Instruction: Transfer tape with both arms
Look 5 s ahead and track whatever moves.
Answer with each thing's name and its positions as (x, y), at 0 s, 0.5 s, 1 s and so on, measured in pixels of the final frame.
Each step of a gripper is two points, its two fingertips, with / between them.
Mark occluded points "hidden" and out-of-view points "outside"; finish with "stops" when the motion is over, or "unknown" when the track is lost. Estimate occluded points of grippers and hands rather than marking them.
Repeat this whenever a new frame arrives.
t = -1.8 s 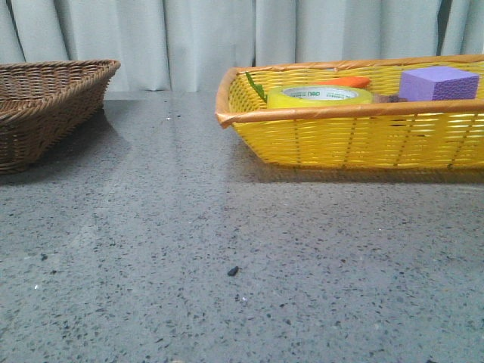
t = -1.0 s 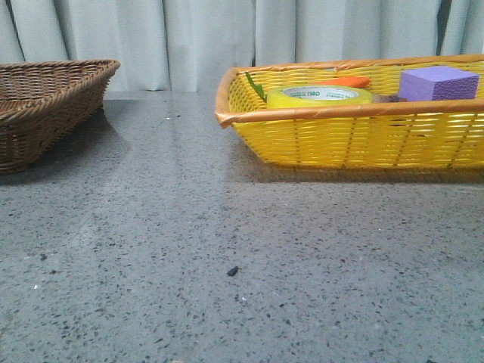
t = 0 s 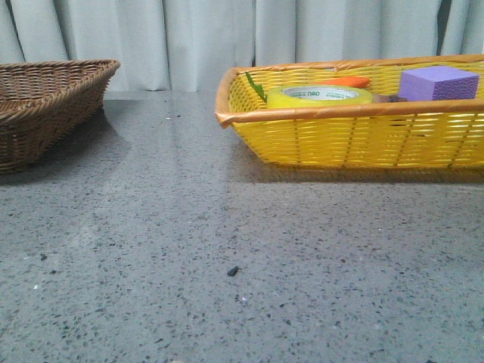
yellow tape roll: (320, 112) (320, 112) (320, 112) (320, 112) (320, 112) (320, 112) (320, 112) (320, 112) (320, 112) (320, 112) (330, 111)
right gripper: outside outside outside outside outside outside outside outside (355, 3)/(406, 5) (282, 88)/(327, 83) (285, 111)/(309, 107)

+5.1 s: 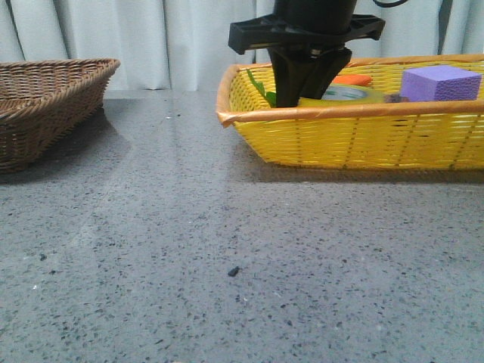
yellow tape roll: (332, 111) (323, 86) (265, 23) (119, 53) (126, 122) (123, 158) (122, 164) stops
right gripper: (286, 116)/(306, 112) (272, 86)/(293, 81) (213, 9)/(234, 3) (43, 39)/(80, 32) (59, 122)/(88, 114) (58, 144)/(94, 134) (57, 82)/(89, 77) outside outside outside outside

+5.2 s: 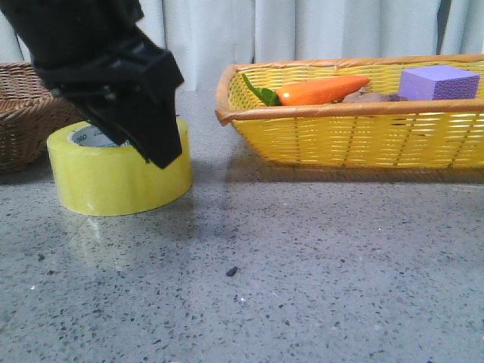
yellow tape roll: (122, 164) (122, 164) (110, 163) (74, 84) (38, 5) hidden (2, 107) stops
left gripper: (168, 164)/(123, 144) (169, 189)/(127, 169) (161, 181)/(141, 172) (119, 93)/(101, 86) (76, 4)/(60, 0) outside (19, 104)/(6, 101) (27, 112)/(8, 107) (24, 72)/(3, 67) outside outside

